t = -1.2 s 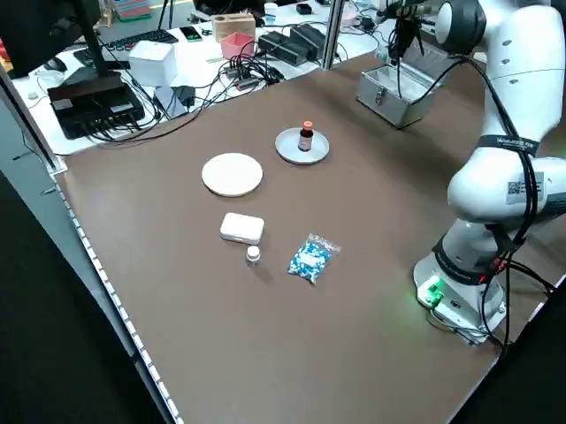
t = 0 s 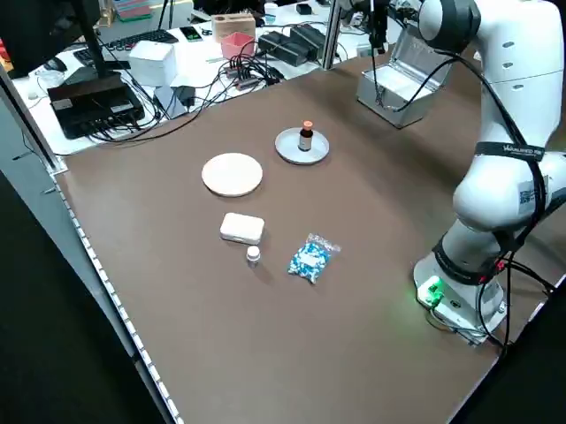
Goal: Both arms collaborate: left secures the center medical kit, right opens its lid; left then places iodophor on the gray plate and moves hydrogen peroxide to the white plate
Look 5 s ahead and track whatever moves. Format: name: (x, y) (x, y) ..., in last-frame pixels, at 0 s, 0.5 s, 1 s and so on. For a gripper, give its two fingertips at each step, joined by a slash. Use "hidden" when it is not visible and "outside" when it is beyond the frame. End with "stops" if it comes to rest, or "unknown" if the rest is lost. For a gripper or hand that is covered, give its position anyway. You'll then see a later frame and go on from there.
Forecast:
robot gripper: (375, 55)/(384, 52) (344, 60)/(356, 55) (313, 66)/(329, 61) (287, 86)/(301, 81) (260, 106)/(273, 101) (238, 127)/(251, 122) (233, 151)/(250, 148) (231, 165)/(248, 165) (229, 171)/(247, 171) stops

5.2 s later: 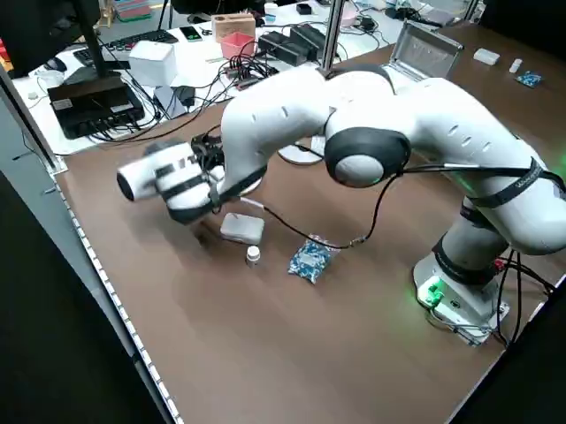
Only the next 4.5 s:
robot gripper: (227, 170)/(249, 170) (219, 125)/(247, 118) (258, 93)/(282, 86) (318, 69)/(331, 64) (318, 55)/(329, 50) (314, 46)/(324, 42) (310, 38)/(318, 34) (308, 32)/(315, 29) outside outside

